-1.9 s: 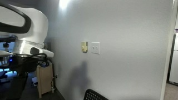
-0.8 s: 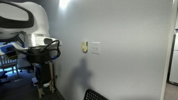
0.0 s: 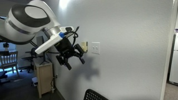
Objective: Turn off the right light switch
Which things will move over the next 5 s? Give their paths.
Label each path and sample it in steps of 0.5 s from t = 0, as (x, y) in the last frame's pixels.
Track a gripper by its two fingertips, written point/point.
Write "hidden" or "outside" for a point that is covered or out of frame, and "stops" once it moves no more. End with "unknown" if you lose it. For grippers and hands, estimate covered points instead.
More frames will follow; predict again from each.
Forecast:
gripper: (83, 63)/(71, 69) (88, 55)/(76, 62) (87, 53)/(76, 61) (87, 50)/(78, 58) (87, 48)/(81, 55) (90, 42)/(86, 49) (93, 45)/(91, 52) (97, 44)/(95, 50) (97, 44)/(95, 50) (98, 45)/(94, 51) (97, 47)/(93, 53)

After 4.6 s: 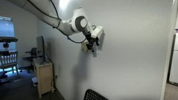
gripper: (98, 46)/(94, 52) (97, 47)/(92, 53) (96, 48)/(91, 53) (96, 46)/(91, 52) (97, 45)/(92, 51) (97, 45)/(92, 51) (97, 46)/(92, 52) (97, 49)/(92, 54) (97, 49)/(92, 54) (95, 48)/(90, 53) (93, 48)/(86, 53)

